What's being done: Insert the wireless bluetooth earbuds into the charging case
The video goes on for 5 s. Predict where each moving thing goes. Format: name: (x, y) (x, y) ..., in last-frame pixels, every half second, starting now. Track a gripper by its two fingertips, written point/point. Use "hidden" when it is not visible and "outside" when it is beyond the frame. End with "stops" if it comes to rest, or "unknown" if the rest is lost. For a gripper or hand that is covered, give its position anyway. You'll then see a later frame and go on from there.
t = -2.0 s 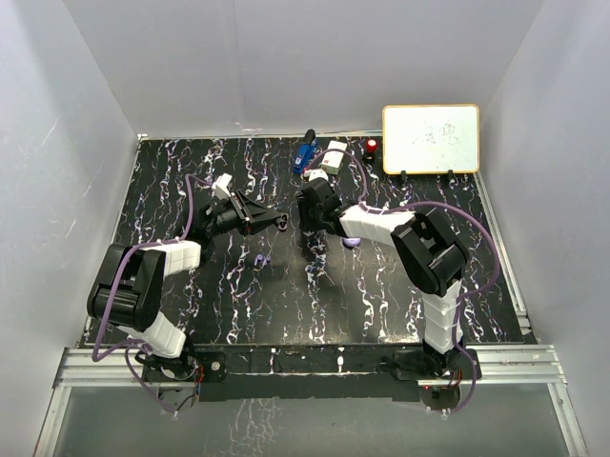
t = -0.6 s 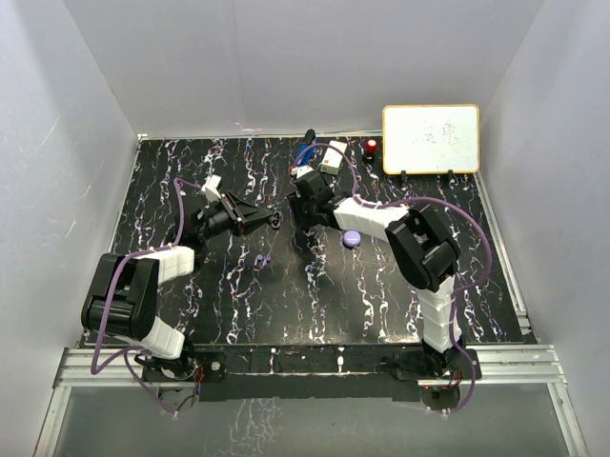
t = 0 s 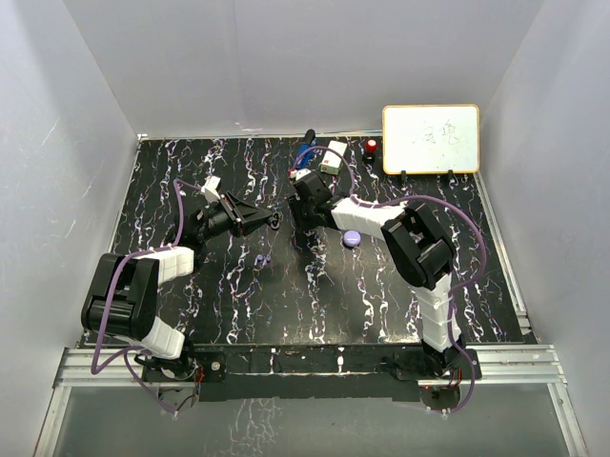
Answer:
black charging case: (275, 220) (275, 220) (275, 220) (277, 220) (284, 217) (291, 215) (295, 213) (297, 209) (299, 206) stops
robot's left gripper: (270, 216)/(271, 213) (270, 216)/(271, 213) (270, 216)/(271, 213) (271, 217)/(272, 214) (285, 217)/(286, 214) (290, 212)/(291, 209) (292, 208)/(292, 205) (295, 205)/(295, 202) (295, 201)/(295, 198) stops
robot's right gripper: (298, 227)/(306, 224) (298, 227)/(304, 225) (299, 226)/(303, 224) (303, 215)/(306, 214) (308, 194)/(311, 193) (305, 189)/(308, 188) (305, 192)/(306, 191) (305, 190)/(306, 189) (305, 192)/(306, 191) stops

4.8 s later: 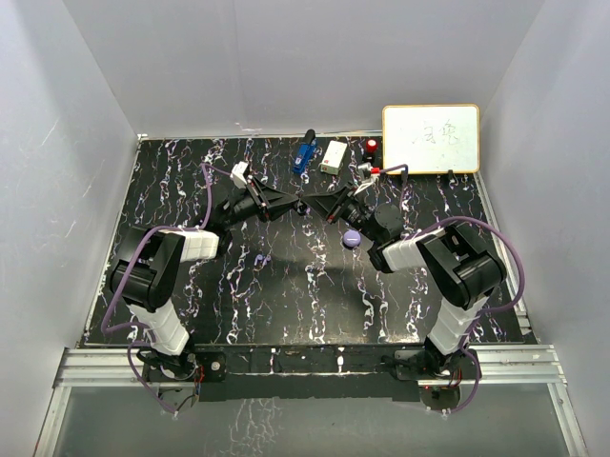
robot's right gripper: (303, 196)/(304, 195) (303, 196)/(305, 195) (304, 193)/(306, 193) (304, 192)/(306, 192) (305, 192)/(307, 192) (306, 193)/(308, 192) (307, 194)/(309, 193) (308, 193)/(310, 193) (309, 193)/(313, 191) (311, 191)/(318, 189) (313, 196)/(322, 195)

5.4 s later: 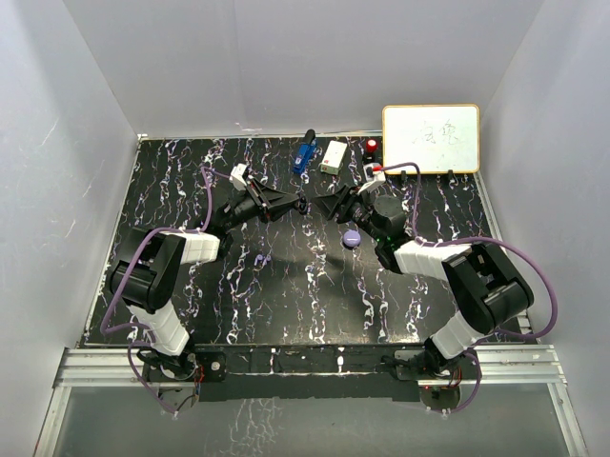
black charging case: (301, 204) (300, 200) (300, 193) (302, 190) (302, 193) (298, 195) (293, 197) (288, 198) (279, 196) (274, 200) (271, 203)
robot's left gripper: (298, 200)/(298, 197) (298, 201)/(298, 197) (296, 185)/(296, 181) (299, 186)/(299, 182) (299, 191)/(299, 187) (298, 194)/(298, 190) (298, 198)/(298, 194) (280, 196)/(281, 192) (273, 198)/(274, 195) (269, 202)/(271, 198) (263, 205)/(269, 196)
robot's right gripper: (313, 198)/(322, 197) (313, 193)/(325, 194) (309, 210)/(326, 210) (300, 208)/(317, 207) (302, 205)/(319, 205) (305, 206)/(323, 206) (308, 203)/(328, 204) (316, 198)/(345, 198) (315, 206)/(344, 205) (316, 209)/(346, 208) (324, 206)/(356, 209)

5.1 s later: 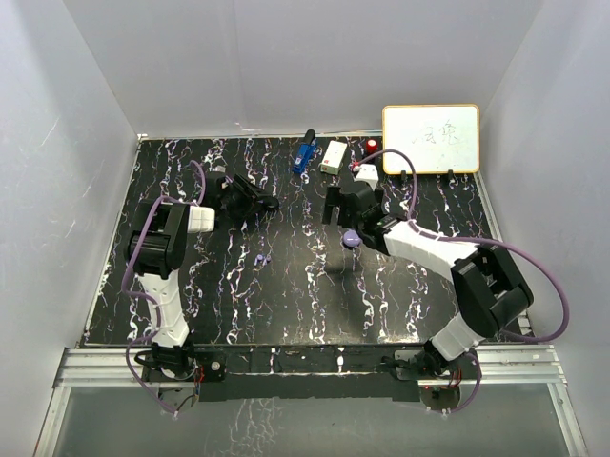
robot's left gripper: (262, 205)/(269, 194) (245, 199)/(254, 186) (240, 204)/(250, 191) (241, 213)/(251, 201) (242, 218)/(252, 206) (249, 221)/(259, 209) (251, 222)/(261, 211) (252, 222)/(263, 211) (255, 223)/(266, 212) stops
robot's right gripper: (327, 211)/(359, 214) (336, 227)/(368, 229) (336, 236)/(367, 238) (333, 238)/(363, 239) (319, 242)/(347, 239) (312, 241)/(338, 238) (319, 238)/(343, 237) (330, 240)/(354, 240) (338, 239)/(363, 240) (334, 240)/(358, 240) (334, 239)/(355, 239)

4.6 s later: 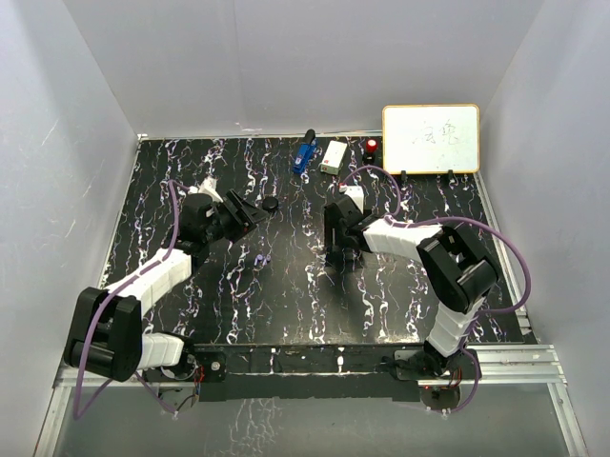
purple charging case: hidden hidden hidden hidden (313, 229) hidden hidden hidden (315, 231) (315, 223) (315, 212)
robot's left gripper: (256, 224)/(267, 214) (258, 226)/(269, 216) (266, 227)/(277, 217) (285, 232)/(294, 223) (298, 231)/(306, 222) (304, 230)/(311, 221) (309, 231)/(314, 225) (312, 230)/(314, 227) (312, 230)/(315, 227) (312, 222)/(314, 219) (313, 209)/(314, 206)
robot's right gripper: (333, 240)/(357, 239) (335, 238)/(355, 238) (337, 236)/(352, 235) (322, 226)/(336, 221) (311, 234)/(323, 227) (307, 234)/(319, 227) (306, 236)/(318, 228) (306, 235)/(318, 228) (302, 237)/(321, 226) (323, 214)/(345, 210) (320, 215)/(332, 218)

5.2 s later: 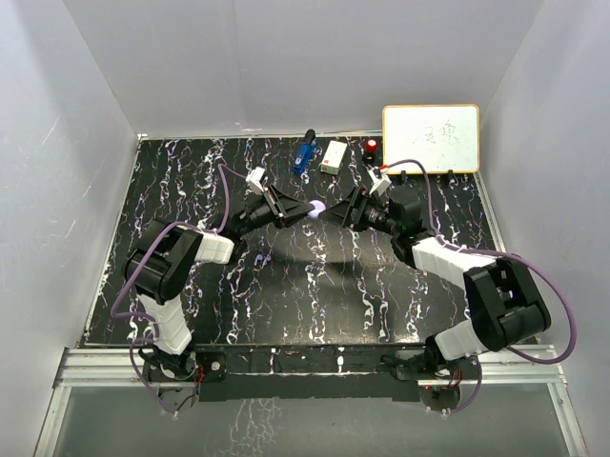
robot's left gripper: (313, 209)/(314, 206) (312, 213)/(313, 210) (313, 214)/(314, 211) (314, 214)/(314, 211) (314, 215)/(314, 213) (314, 215)/(314, 212) (314, 215)/(315, 211) (314, 218)/(315, 211) (314, 222)/(316, 215) stops

